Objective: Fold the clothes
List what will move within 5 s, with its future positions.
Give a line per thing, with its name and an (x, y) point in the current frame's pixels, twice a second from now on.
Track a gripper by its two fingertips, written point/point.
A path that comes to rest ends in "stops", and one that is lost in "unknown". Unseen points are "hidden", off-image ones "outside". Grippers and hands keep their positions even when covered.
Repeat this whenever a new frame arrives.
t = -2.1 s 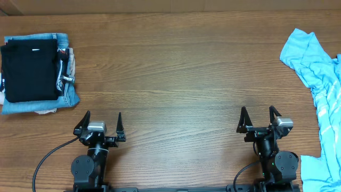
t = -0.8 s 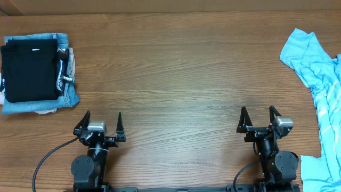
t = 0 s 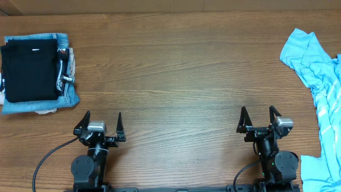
light blue T-shirt: (323, 102) (323, 102) (323, 102) (323, 102) (323, 102) (323, 102) (323, 102) (323, 102) (321, 101) (297, 99) (228, 95)
robot's left gripper: (91, 112)/(120, 113) (91, 112)/(120, 113) (91, 112)/(120, 113) (87, 120)/(117, 119) (84, 111)/(114, 109) (83, 111)/(114, 108) (83, 111)/(113, 108) (82, 111)/(112, 107) (78, 108)/(110, 105) (76, 105)/(107, 101) (74, 104)/(106, 99)
robot's right gripper: (243, 108)/(270, 107) (243, 108)/(270, 107) (241, 110)/(268, 109) (257, 110)/(285, 118) (268, 100)/(294, 117) (310, 134)/(318, 162) (317, 147)/(320, 172) (321, 159)/(321, 163) (309, 145)/(309, 145) (231, 104)/(231, 104) (175, 73)/(193, 74)

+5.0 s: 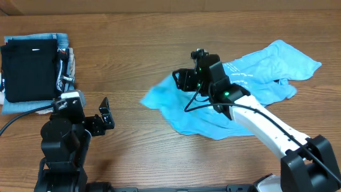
light blue T-shirt: (228, 95) (224, 96) (224, 96) (224, 96) (216, 88) (196, 68) (196, 67) (196, 67) (195, 68) (193, 68) (191, 69)
robot's left gripper: (74, 104)/(106, 99) (84, 100)/(111, 98) (133, 110)/(151, 104) (155, 117)/(170, 108) (160, 106)/(160, 106) (90, 42)/(106, 29) (142, 91)/(163, 81) (178, 105)/(193, 96) (185, 96)/(188, 94) (164, 99)/(164, 99) (120, 81)/(132, 73)
robot's right gripper: (175, 74)/(189, 74) (234, 63)/(258, 73) (259, 68)/(286, 79) (259, 69)/(286, 81) (260, 71)/(286, 82) (260, 71)/(287, 83) (260, 71)/(287, 83) (260, 72)/(287, 83) (260, 72)/(287, 84) (260, 74)/(287, 86) (259, 76)/(286, 87)

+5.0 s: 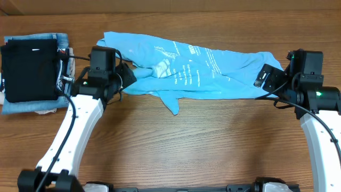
light blue T-shirt: (191, 69) (191, 69) (191, 69) (191, 69) (191, 69) (191, 69) (191, 69) (191, 69) (191, 69) (189, 71) (186, 76)
robot's left gripper: (120, 81)/(132, 73) (140, 101)/(152, 95) (148, 100)/(157, 92) (146, 93)/(153, 87) (147, 93)/(152, 88) (148, 94)/(153, 90) (149, 95)/(156, 90) (149, 96)/(156, 90) (154, 93)/(154, 93) (140, 109)/(140, 109) (110, 106)/(110, 106)
robot's right gripper: (259, 76)/(286, 87) (259, 76)/(286, 87) (259, 76)/(286, 88) (259, 76)/(286, 88) (259, 77)/(286, 88) (259, 79)/(286, 90) (258, 81)/(285, 92) (258, 81)/(285, 93) (258, 82)/(285, 94) (258, 82)/(285, 94) (265, 86)/(292, 100)

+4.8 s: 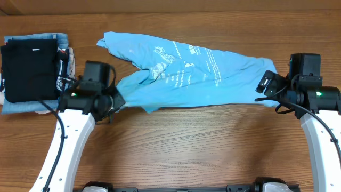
light blue T-shirt: (186, 75) (185, 78) (182, 79) (182, 79) (182, 79) (177, 72) (186, 70) (184, 90) (184, 76) (182, 49) (184, 36)
robot's left gripper: (113, 105)/(114, 105) (106, 106)/(106, 106) (98, 106)/(98, 106) (98, 106)/(98, 106) (98, 107)/(98, 106) (96, 91)/(96, 91) (56, 54)/(56, 54) (23, 51)/(23, 51) outside outside (108, 46)/(108, 46)
robot's right gripper: (262, 84)/(289, 97) (266, 90)/(291, 105) (261, 101)/(281, 117) (255, 109)/(269, 122) (262, 112)/(262, 112) (286, 77)/(286, 77) (335, 51)/(335, 51) outside (310, 13)/(310, 13) outside (297, 51)/(297, 51)

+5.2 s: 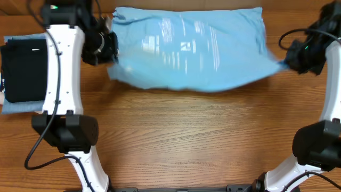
light blue T-shirt: (190, 49) (190, 62) (185, 74) (182, 78) (182, 73) (182, 70) stops
robot's left gripper: (118, 64)/(119, 64) (120, 98)/(121, 98) (101, 121)/(101, 121) (97, 118)/(97, 118) (100, 99)/(100, 99) (103, 87)/(103, 87) (106, 81)/(106, 81) (106, 77)/(106, 77) (101, 81)/(110, 75) (101, 95)/(112, 88) (98, 106)/(111, 98)
robot's right gripper: (287, 70)/(287, 70) (277, 97)/(277, 97) (291, 111)/(291, 111) (294, 112)/(294, 112) (284, 97)/(284, 97) (284, 83)/(285, 83) (276, 79)/(276, 79) (274, 79)/(275, 79) (270, 78)/(279, 83) (266, 86)/(281, 93) (265, 94)/(280, 101)

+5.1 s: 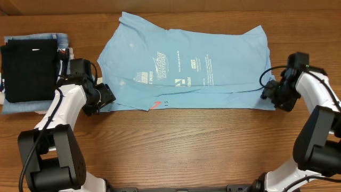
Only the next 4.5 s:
light blue T-shirt: (182, 69) (182, 69) (182, 69) (179, 76) (176, 84) (175, 88) stops
robot's left gripper: (98, 108)/(112, 99) (97, 110)/(113, 99) (99, 110)/(112, 102) (103, 116)/(104, 116) (95, 131)/(95, 131) (93, 128)/(94, 128) (87, 119)/(101, 110) (81, 63)/(104, 56) (96, 35)/(117, 30) (106, 37)/(124, 34)
robot's right gripper: (263, 99)/(278, 107) (265, 106)/(270, 109) (266, 107)/(270, 108) (267, 113)/(267, 113) (268, 123)/(268, 123) (269, 118)/(275, 122) (274, 103)/(282, 108) (262, 66)/(280, 72) (256, 70)/(275, 75) (256, 72)/(274, 77)

